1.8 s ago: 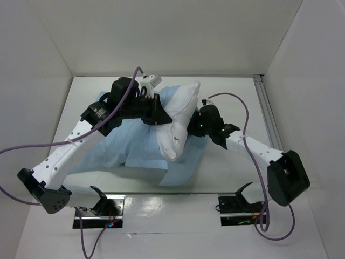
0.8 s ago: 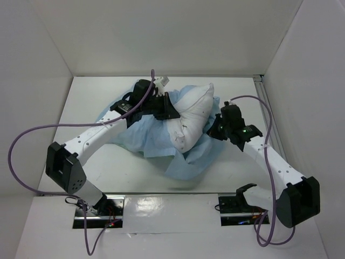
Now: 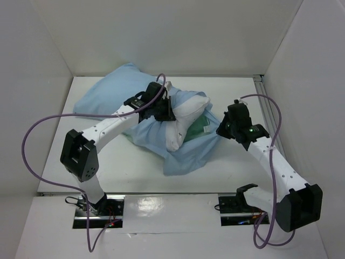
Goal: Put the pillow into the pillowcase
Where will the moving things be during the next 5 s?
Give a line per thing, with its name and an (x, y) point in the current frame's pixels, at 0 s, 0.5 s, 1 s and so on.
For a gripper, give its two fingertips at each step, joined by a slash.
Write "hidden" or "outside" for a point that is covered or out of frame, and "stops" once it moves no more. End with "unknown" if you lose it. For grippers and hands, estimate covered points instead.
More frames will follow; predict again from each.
robot's left gripper: (173, 119)/(173, 119) (180, 130)/(180, 130) (188, 130)/(188, 130) (186, 127)/(186, 127) (187, 128)/(187, 128) (192, 122)/(192, 122) (183, 120)/(195, 123) (176, 145)/(192, 153) (184, 139)/(184, 139) (184, 135)/(184, 135) (186, 134)/(186, 134)
robot's right gripper: (218, 131)/(218, 131) (223, 107)/(223, 107) (216, 88)/(216, 88) (214, 90)/(214, 90) (204, 118)/(204, 118) (221, 110)/(230, 114) (205, 133)/(215, 138) (201, 139)/(210, 145) (200, 138)/(209, 143) (203, 134)/(209, 139) (202, 133)/(205, 136)

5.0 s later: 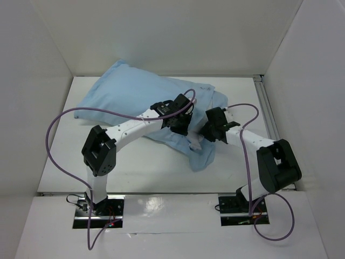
white pillow: (151, 110) (151, 110) (151, 110) (151, 110) (153, 108) (156, 106) (159, 103) hidden (159, 105) stops
blue and green pillowcase: (155, 112) (155, 112) (155, 112) (155, 112) (157, 110) (159, 108) (161, 106) (161, 104) (162, 108) stops
robot's left gripper: (186, 134)/(186, 134) (184, 133)/(184, 133) (184, 133)/(184, 133) (184, 133)/(184, 133) (184, 133)/(184, 133) (189, 125)/(189, 125) (189, 125)/(189, 125) (189, 124)/(189, 124) (187, 125)/(188, 125) (185, 119)/(193, 122) (190, 126)/(198, 128)
robot's right gripper: (202, 133)/(205, 136) (212, 127)/(221, 137) (212, 127)/(221, 137) (207, 129)/(216, 138) (209, 137)/(209, 137) (211, 135)/(211, 135) (211, 133)/(211, 133) (197, 122)/(197, 122) (206, 122)/(218, 123) (211, 134)/(220, 137) (207, 127)/(214, 130)

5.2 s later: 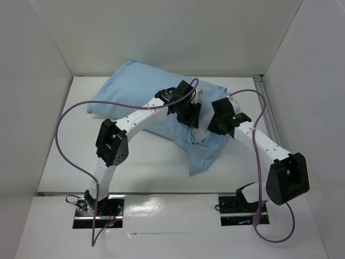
blue and green pillowcase: (164, 109) (165, 108) (163, 107) (165, 109) (165, 113) (165, 113) (165, 111) (164, 112) (165, 115) (167, 112) (171, 107)
robot's left gripper: (191, 126)/(198, 127) (193, 125)/(199, 126) (194, 126)/(194, 126) (189, 120)/(189, 120) (189, 115)/(200, 119) (194, 124)/(194, 124) (192, 108)/(192, 108) (190, 124)/(190, 124) (196, 128)/(202, 132) (127, 106)/(135, 102) (112, 113)/(123, 106)
robot's right gripper: (212, 129)/(212, 129) (213, 117)/(213, 117) (201, 111)/(201, 111) (205, 123)/(205, 123) (205, 124)/(205, 124) (205, 127)/(205, 127) (197, 118)/(197, 118) (193, 102)/(207, 106) (217, 111)/(234, 119) (193, 135)/(210, 138) (214, 126)/(230, 132)

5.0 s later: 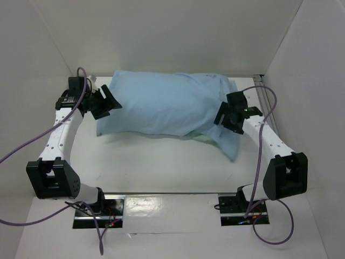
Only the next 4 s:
blue and green pillowcase: (171, 107) (173, 106) (173, 105) (173, 104) (170, 100) (165, 102) (164, 127) (162, 134) (163, 138)
robot's left gripper: (110, 114)/(121, 106) (100, 142)/(112, 130) (124, 141)/(124, 141) (120, 127)/(120, 127) (115, 112)/(115, 112) (79, 71)/(79, 71) (88, 82)/(91, 78) (104, 81)/(118, 73) unknown
robot's right gripper: (216, 124)/(233, 131) (231, 120)/(247, 129) (240, 134)/(248, 150) (240, 127)/(242, 142) (243, 119)/(243, 119) (263, 79)/(263, 79) (246, 70)/(249, 73) (238, 70)/(253, 81) unknown

